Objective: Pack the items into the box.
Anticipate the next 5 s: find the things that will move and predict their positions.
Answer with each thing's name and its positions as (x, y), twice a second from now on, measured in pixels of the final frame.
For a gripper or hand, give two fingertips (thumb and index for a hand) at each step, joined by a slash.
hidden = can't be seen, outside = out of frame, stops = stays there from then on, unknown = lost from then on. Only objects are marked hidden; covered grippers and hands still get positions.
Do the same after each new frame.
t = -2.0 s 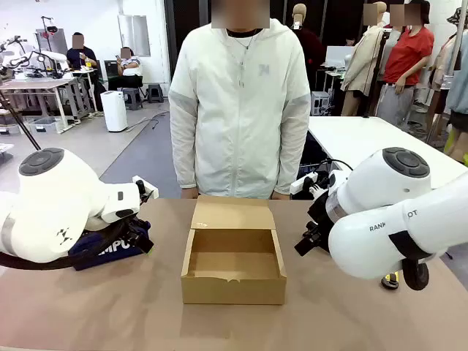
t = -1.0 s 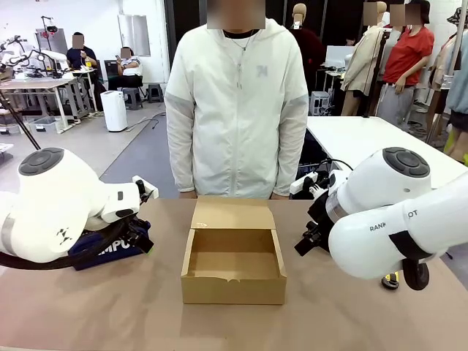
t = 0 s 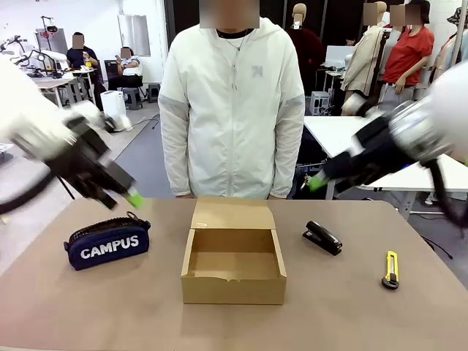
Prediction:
hand on the left: (192, 208)/(186, 215) (192, 208)/(186, 215) outside (196, 208)/(191, 215) (189, 208)/(184, 215) (179, 208)/(174, 216) (180, 209)/(174, 216) (185, 209)/(180, 216) (195, 208)/(189, 215) stops
hand on the right: (268, 208)/(273, 215) (271, 208)/(276, 215) (282, 197)/(287, 203) (330, 208)/(352, 221) (348, 215)/(376, 230) (346, 218)/(375, 233) (347, 218)/(376, 233) (323, 208)/(340, 218) (284, 188)/(282, 190) (279, 203)/(284, 211) (278, 206)/(283, 214)
robot's left gripper: (143, 211)/(120, 211) (1, 139)/outside outside outside stops
robot's right gripper: (335, 194)/(310, 190) (438, 187)/(433, 151) (467, 211)/outside (467, 207)/(466, 167) (467, 208)/(467, 168) (466, 209)/(464, 170) (417, 214)/(387, 192) (418, 222)/(382, 209) (418, 222)/(382, 209) (422, 227)/(385, 217) (423, 253)/(386, 251)

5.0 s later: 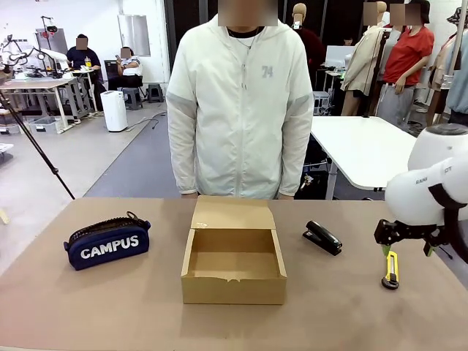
yellow utility knife: (391, 270) (391, 270) (391, 270) (391, 270) (391, 270) (391, 270) (387, 268) (386, 268) (397, 257) (417, 246) (400, 232)
robot's right gripper: (423, 253)/(386, 251) (422, 258)/(385, 256) (424, 264)/(387, 258) (408, 279)/(376, 259) (409, 274)/(376, 258) (406, 272)/(375, 259) (396, 267)/(381, 261) (394, 266)/(384, 262) (401, 257)/(391, 254) (435, 227)/(423, 225) (428, 234)/(417, 232)

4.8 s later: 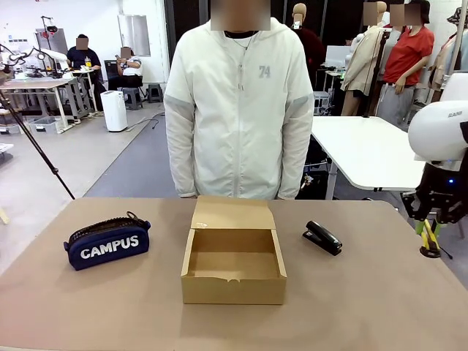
yellow utility knife: (429, 240) (357, 221) (303, 215) (278, 231) (253, 247) (239, 262) (235, 274) stops
robot's right gripper: (431, 233)/(419, 231) (385, 211)/(374, 211) (262, 208)/(255, 212) (229, 245)/(227, 252) (236, 246)/(235, 253) (229, 260)/(228, 267) (227, 264)/(227, 272) (229, 250)/(228, 269) (274, 214)/(256, 226) (373, 216)/(350, 197) (421, 220)/(419, 178)

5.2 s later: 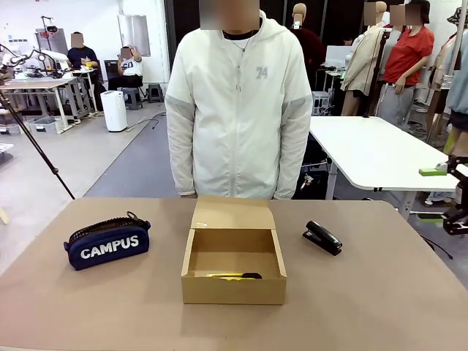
hand on the left: (195, 208)/(190, 215) (196, 203)/(190, 210) (154, 175)/(137, 178) (153, 185)/(132, 192) (152, 194)/(127, 206) (151, 197)/(124, 212) (159, 193)/(138, 205) (199, 197)/(192, 203) (204, 205)/(198, 212) (200, 207)/(195, 214) (196, 208)/(191, 215)
robot's left gripper: outside outside outside outside outside (95, 164)/(65, 173) (93, 218)/(60, 212) (94, 213)/(61, 208) (104, 223)/(89, 209) (99, 226)/(95, 208) (106, 227)/(105, 209)

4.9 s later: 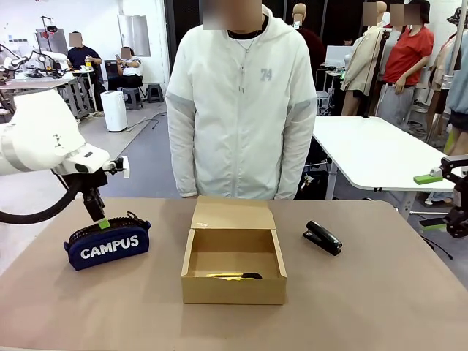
navy CAMPUS pencil case: (107, 243) (107, 243) (107, 245) (107, 244) (107, 242) (103, 232) (74, 197) (78, 197) (141, 206) (204, 226) (230, 242)
robot's left gripper: (103, 227)/(101, 208) (110, 233)/(111, 215) (112, 246)/(114, 230) (112, 245)/(114, 233) (113, 242)/(113, 238) (112, 235)/(112, 235) (83, 191)/(83, 191) (88, 197)/(89, 197) (136, 196)/(136, 196) (215, 227)/(216, 226) (234, 240)/(234, 239)

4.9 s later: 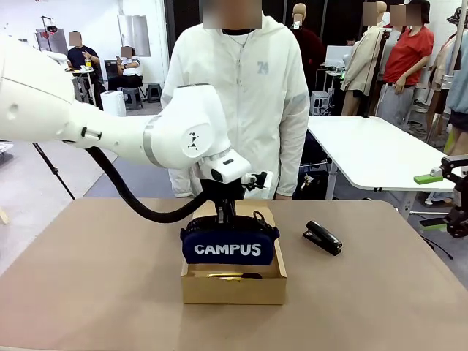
navy CAMPUS pencil case: (229, 239) (237, 255) (241, 265) stops
hand on the left: outside (192, 208)/(187, 215) (192, 208)/(187, 215) (193, 207)/(188, 215) (193, 207)/(188, 214) (193, 206)/(188, 214) (193, 207)/(188, 214) (194, 207)/(189, 214) (195, 207)/(190, 214) (191, 206)/(186, 214) (182, 208)/(177, 215)
hand on the right: (275, 206)/(280, 214) (275, 206)/(280, 214) (274, 205)/(279, 213) (274, 205)/(279, 213) (274, 205)/(279, 213) (275, 205)/(280, 213) (275, 206)/(280, 213) (275, 206)/(281, 214) (272, 199)/(277, 202) (283, 197)/(298, 207) (285, 197)/(306, 210)
robot's left gripper: (234, 238)/(235, 238) (242, 252)/(242, 252) (244, 264)/(244, 262) (243, 261)/(244, 251) (229, 223)/(231, 204) (176, 183)/(169, 178) (76, 174)/(73, 195) (71, 179)/(67, 202) stops

